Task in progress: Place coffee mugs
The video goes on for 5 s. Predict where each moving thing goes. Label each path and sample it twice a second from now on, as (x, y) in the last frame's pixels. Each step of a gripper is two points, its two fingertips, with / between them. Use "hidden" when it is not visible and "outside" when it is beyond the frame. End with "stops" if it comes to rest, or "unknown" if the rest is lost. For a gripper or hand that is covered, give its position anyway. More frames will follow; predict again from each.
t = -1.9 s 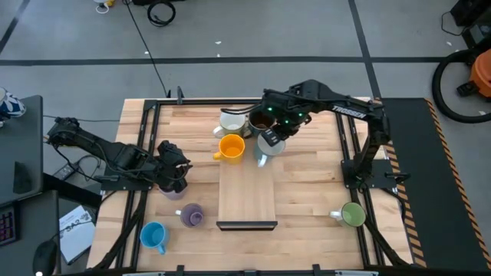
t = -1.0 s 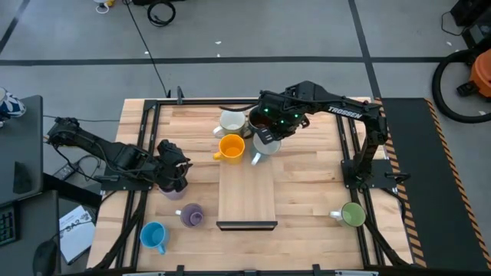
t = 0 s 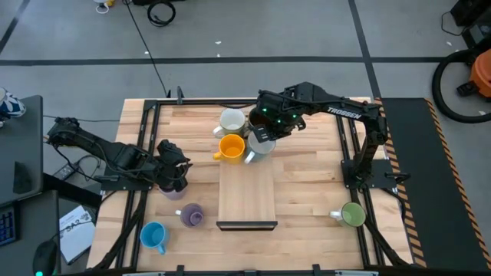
robot's left gripper: (191, 161)/(192, 164) (191, 161)/(192, 164) (191, 161)/(192, 164) (191, 161)/(192, 164) (191, 161)/(193, 164) (190, 167)/(192, 171) (178, 182)/(180, 184) (161, 184)/(164, 185) (154, 185)/(158, 185) (150, 184)/(156, 184) (150, 186)/(161, 184)
robot's right gripper: (270, 141)/(272, 140) (269, 141)/(274, 140) (268, 141)/(274, 140) (267, 141)/(274, 139) (271, 140)/(277, 138) (287, 131)/(292, 128) (302, 135)/(306, 130) (306, 146)/(310, 140) (305, 150)/(308, 144) stops

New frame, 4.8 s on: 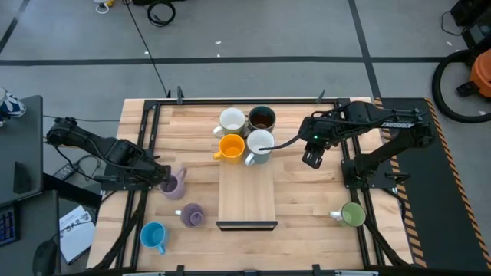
large lavender mug: (173, 185) (174, 185) (175, 185) (176, 185) (179, 184) (181, 184) (183, 183) (183, 183) (182, 183) (182, 184) (196, 182)
robot's left gripper: (148, 184)/(158, 183) (155, 189)/(165, 186) (158, 191)/(169, 188) (163, 190)/(172, 187) (165, 184)/(169, 183) (167, 181)/(169, 181) (167, 180)/(171, 180) (166, 182)/(173, 181) (168, 182)/(170, 181) (171, 181)/(172, 181) (182, 177)/(183, 177)

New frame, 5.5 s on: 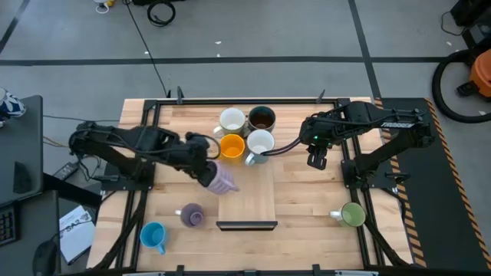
large lavender mug: (219, 179) (226, 178) stops
robot's left gripper: (208, 168)/(209, 168) (220, 165)/(221, 166) (220, 166)/(221, 167) (221, 166)/(222, 167) (219, 167)/(222, 169) (217, 167)/(224, 171) (221, 169)/(229, 172) (218, 166)/(225, 169) (212, 169)/(219, 172) (207, 187)/(212, 193) (216, 183)/(222, 189)

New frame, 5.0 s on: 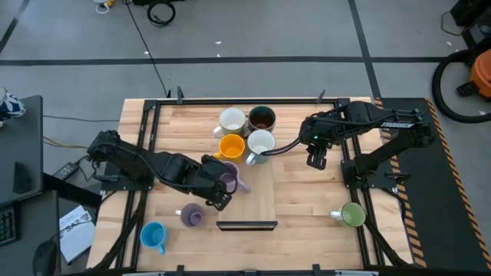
green mug with white handle: (350, 215) (350, 215) (350, 215) (350, 215) (350, 215) (350, 215) (350, 215) (350, 215) (348, 216) (338, 213) (322, 207)
robot's left gripper: (216, 183)/(222, 189) (219, 179)/(225, 184) (200, 184)/(204, 192) (183, 172)/(186, 180) (184, 173)/(187, 180) (186, 174)/(189, 180) stops
robot's right gripper: (307, 151)/(309, 143) (307, 151)/(309, 143) (308, 159)/(310, 153) (321, 178)/(323, 171) (347, 195)/(353, 190) (362, 202)/(368, 197) (361, 207)/(366, 202) (359, 211)/(364, 206) (358, 212)/(360, 209) (345, 210)/(346, 208) (325, 199)/(325, 198)

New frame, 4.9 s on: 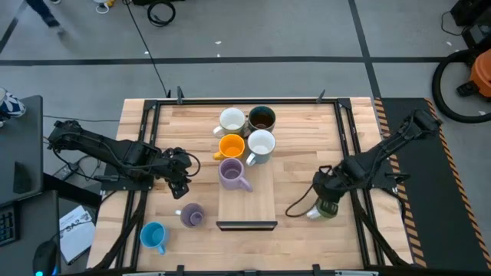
green mug with white handle: (325, 209) (316, 203) (313, 199) (312, 195) (313, 192) (313, 189) stops
robot's right gripper: (329, 201)/(330, 200) (315, 191)/(314, 190) (312, 187)/(310, 185) (310, 181)/(309, 180) (315, 180)/(314, 179) (309, 179)/(307, 177) (307, 181)/(305, 179) (307, 183)/(302, 178) (306, 182)/(301, 177) (314, 177)/(312, 170) (325, 164)/(327, 157)

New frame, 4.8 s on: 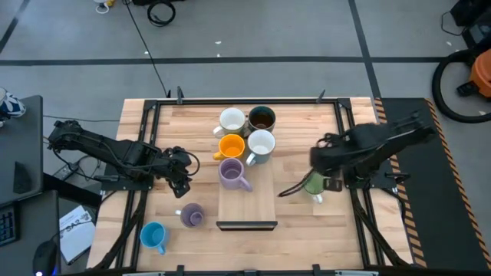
green mug with white handle: (313, 186) (313, 186) (313, 186) (313, 186) (313, 186) (313, 186) (314, 186) (310, 189) (305, 193) (300, 188) (282, 176)
robot's right gripper: (321, 172)/(321, 165) (329, 164)/(331, 159) (333, 170)/(337, 166) (332, 180)/(337, 177) (327, 180)/(332, 178) (323, 182)/(329, 180) (323, 184)/(328, 181) (321, 184)/(322, 184) (312, 186)/(313, 185) (310, 179)/(311, 178) (290, 167)/(291, 166)

